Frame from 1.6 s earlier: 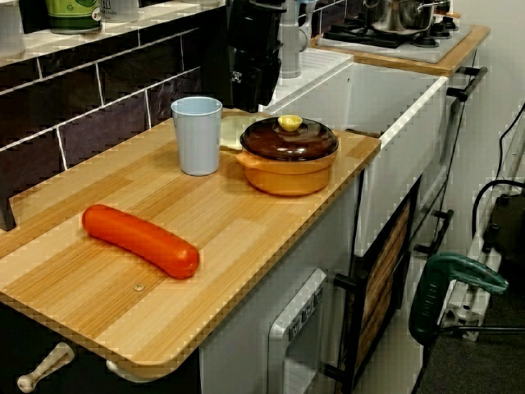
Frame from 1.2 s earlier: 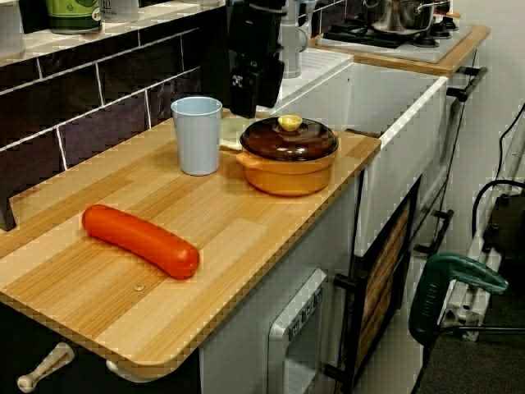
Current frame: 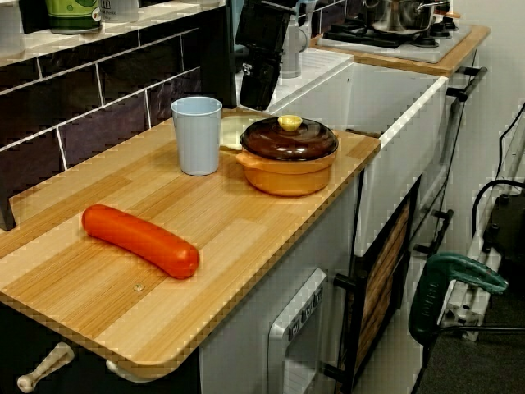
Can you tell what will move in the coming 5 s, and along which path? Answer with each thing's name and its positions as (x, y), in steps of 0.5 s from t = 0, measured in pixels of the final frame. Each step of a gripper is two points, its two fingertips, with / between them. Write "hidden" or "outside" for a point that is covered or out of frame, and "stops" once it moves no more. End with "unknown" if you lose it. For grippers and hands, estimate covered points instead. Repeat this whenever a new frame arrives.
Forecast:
light blue cup: (198, 135) (198, 135) (198, 135) (198, 135) (198, 135) (192, 137) (185, 138) (180, 149) (175, 165) (170, 182) (162, 185)
black robot gripper: (253, 108)/(259, 107) (246, 112)/(253, 109) (240, 115)/(246, 112) (228, 117)/(235, 114) (214, 117)/(221, 115) (194, 120)/(201, 117) (174, 123)/(182, 120) (164, 124)/(174, 121) (160, 124)/(175, 120) (157, 125)/(175, 120) (139, 131)/(164, 116)

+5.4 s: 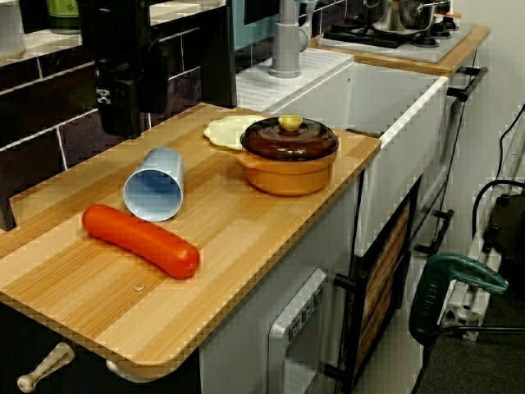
black robot gripper: (123, 136)/(152, 112) (113, 151)/(141, 117) (115, 168)/(141, 128) (135, 192)/(159, 147) (145, 195)/(165, 148) (151, 194)/(169, 145) (157, 193)/(172, 141) (162, 197)/(174, 145) (166, 201)/(175, 149) (170, 205)/(177, 153) (174, 200)/(179, 151)

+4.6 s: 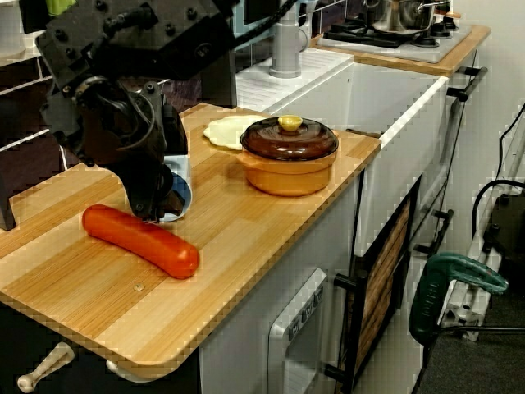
light blue cup: (165, 185) (166, 184) (167, 182) (168, 180) (174, 161) (182, 137) (190, 123) (199, 123) (207, 124) (208, 126) (209, 128)
black robot gripper: (171, 206)/(177, 154) (174, 198)/(180, 150) (178, 191)/(182, 147) (181, 183)/(185, 144) (184, 159)/(191, 133) (187, 132)/(199, 120) (192, 116)/(207, 113) (201, 118)/(217, 115) (209, 121)/(226, 118) (209, 118)/(233, 110) (208, 116)/(240, 103)

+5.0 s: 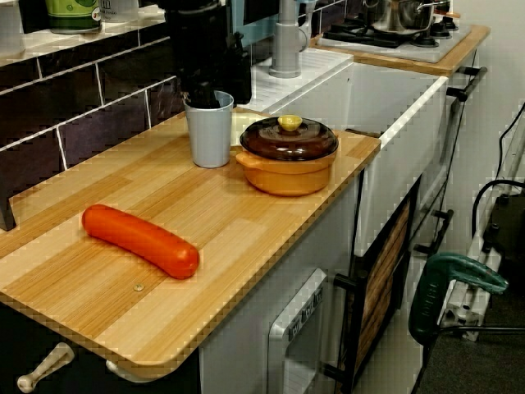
black robot gripper: (208, 116)/(240, 103) (199, 97)/(231, 84) (189, 78)/(222, 65) (177, 82)/(210, 65) (162, 102)/(194, 77) (149, 125)/(180, 95) (139, 166)/(174, 133) (135, 194)/(177, 162) (131, 209)/(175, 178) (127, 224)/(172, 193) (124, 239)/(169, 209)

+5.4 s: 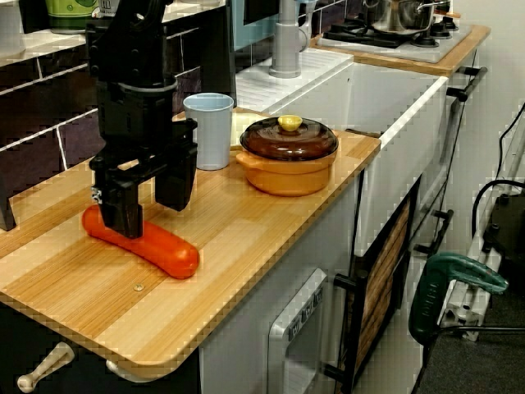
red toy sausage: (141, 240) (146, 238) (148, 237) (150, 235) (152, 234) (149, 230) (145, 226) (146, 217) (160, 185) (171, 142) (191, 112)
black robot gripper: (127, 236)/(171, 208) (131, 236)/(174, 209) (127, 239)/(170, 211) (123, 242)/(166, 212) (120, 245)/(162, 213) (119, 241)/(157, 211) (119, 236)/(152, 210) (122, 227)/(151, 203) (138, 196)/(167, 174) (151, 152)/(180, 130) (170, 121)/(200, 103)

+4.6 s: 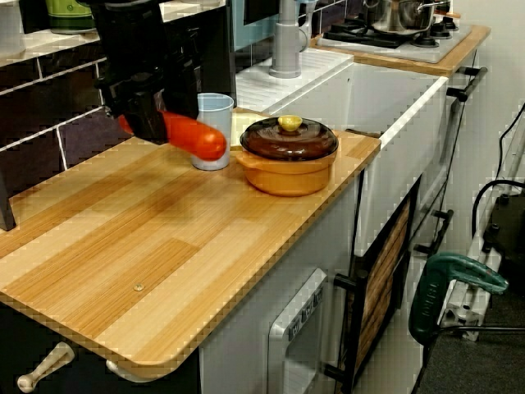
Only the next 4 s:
red toy sausage: (173, 131) (195, 107) (217, 83) (233, 74) (245, 74) (258, 75) (264, 79) (263, 90) (261, 101)
black robot gripper: (153, 141)/(182, 120) (175, 117)/(204, 98) (197, 92)/(226, 77) (214, 82)/(242, 68) (228, 82)/(253, 69) (241, 82)/(265, 69) (248, 87)/(270, 74) (246, 98)/(266, 86) (243, 110)/(262, 98)

